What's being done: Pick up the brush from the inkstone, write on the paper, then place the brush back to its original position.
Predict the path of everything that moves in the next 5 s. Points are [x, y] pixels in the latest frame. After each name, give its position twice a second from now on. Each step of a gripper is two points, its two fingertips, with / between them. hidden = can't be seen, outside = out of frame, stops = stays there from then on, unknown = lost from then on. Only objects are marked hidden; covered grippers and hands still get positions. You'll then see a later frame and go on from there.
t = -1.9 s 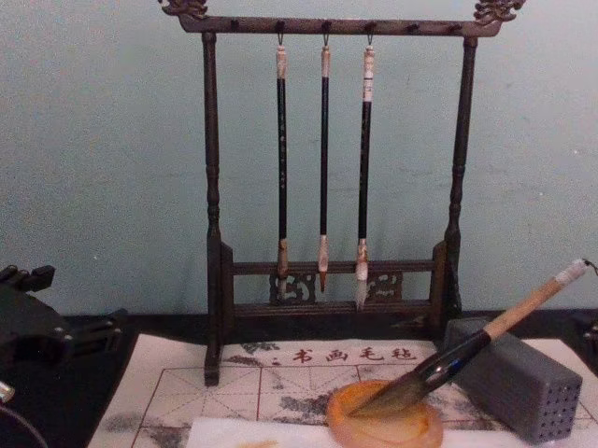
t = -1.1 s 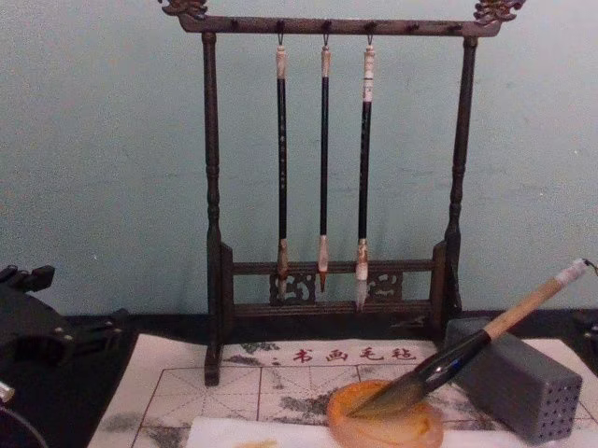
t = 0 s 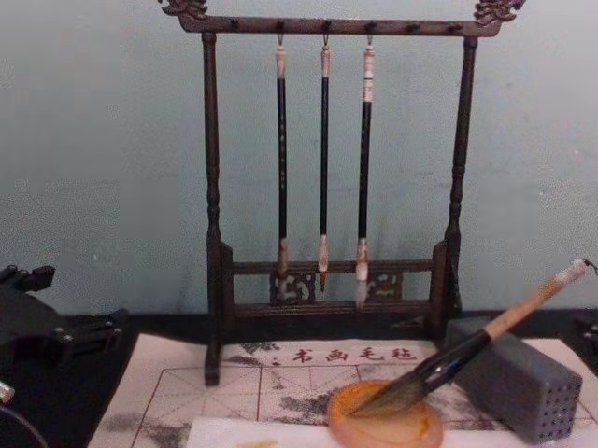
right gripper: [579, 324]/[596, 364] [579, 324]/[596, 364] [577, 322]/[596, 363] [565, 312]/[596, 357] [555, 297]/[595, 345] [523, 283]/[575, 333] [499, 275]/[557, 328] [490, 272]/[548, 327] [489, 271]/[546, 327] [492, 275]/[543, 324] [503, 286]/[531, 310]

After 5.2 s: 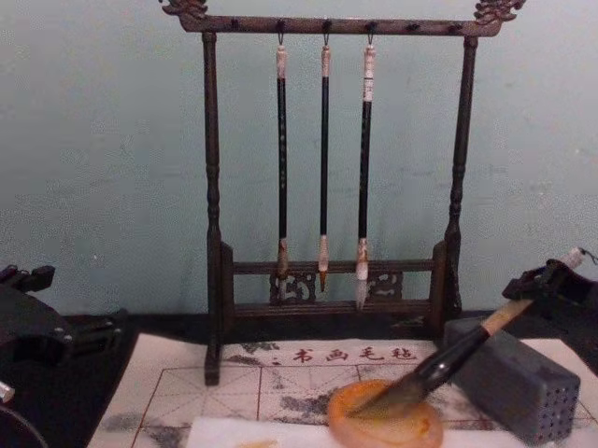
large calligraphy brush with wooden handle: [464, 344] [465, 343] [468, 338] [476, 308] [487, 283] [502, 278] [530, 276] [577, 287] [591, 325] [566, 353] [556, 367]
right gripper: [508, 290]/[525, 304] [508, 290]/[525, 304] [507, 284]/[524, 298] [510, 243]/[527, 256] [510, 209]/[527, 219] [513, 199]/[530, 206] [535, 193]/[551, 199] [571, 197]/[588, 202] [584, 230]/[596, 233] [557, 259]/[577, 256] [545, 273]/[566, 268]

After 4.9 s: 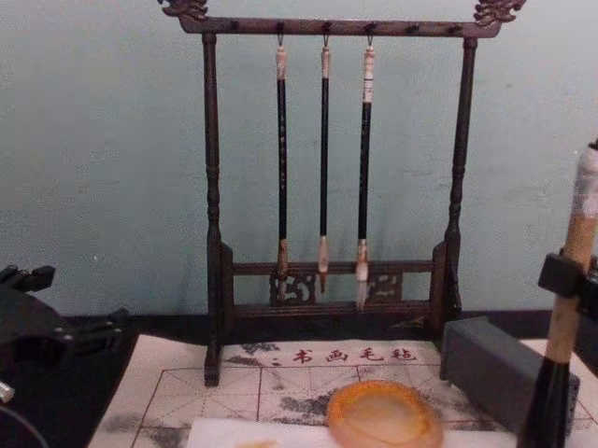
large calligraphy brush with wooden handle: [557, 366] [553, 371] [554, 379] [566, 384] [584, 393] [593, 424] hidden hidden hidden hidden hidden
right gripper: [546, 272]/[566, 267] [541, 279]/[562, 273] [544, 286]/[564, 280] [560, 293]/[578, 286] [577, 292]/[594, 286] outside outside outside outside outside outside

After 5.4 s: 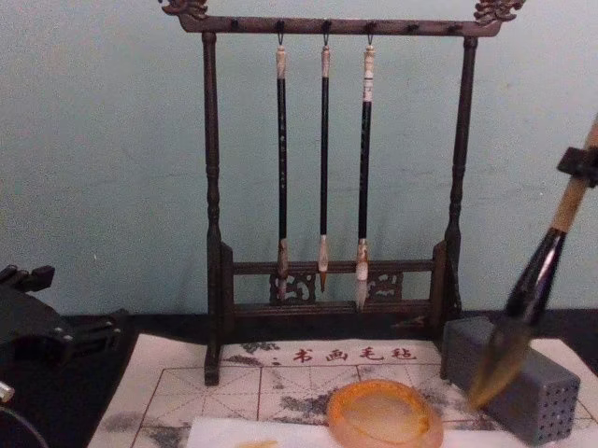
large calligraphy brush with wooden handle: [545, 261] [508, 277] [472, 294] [465, 307] [467, 320] [464, 332] [461, 339] [461, 341] [462, 345] stops
right gripper: [563, 161]/[581, 168] [537, 198]/[554, 209] [511, 235]/[528, 249] [507, 251]/[524, 266] [509, 263]/[526, 277] [508, 274]/[525, 289] [506, 282]/[524, 298] [503, 279]/[528, 304] [497, 270]/[537, 313] [491, 260]/[547, 322] [502, 259]/[560, 323]

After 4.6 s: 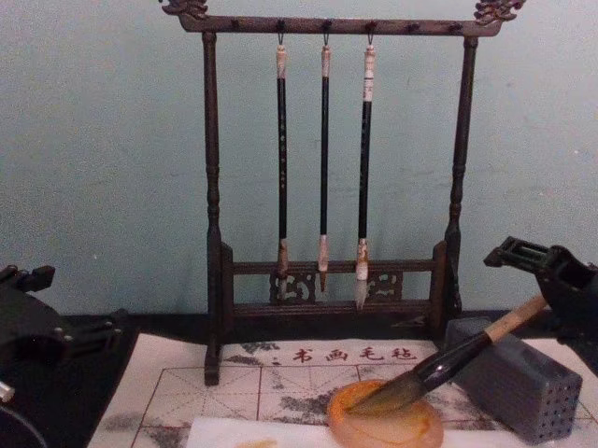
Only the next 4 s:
right gripper: [490, 259]/[548, 324] [505, 259]/[563, 323] [543, 273]/[592, 332] [538, 314]/[590, 365] [533, 343]/[586, 390] [530, 357]/[579, 404] [527, 371]/[571, 417] stops

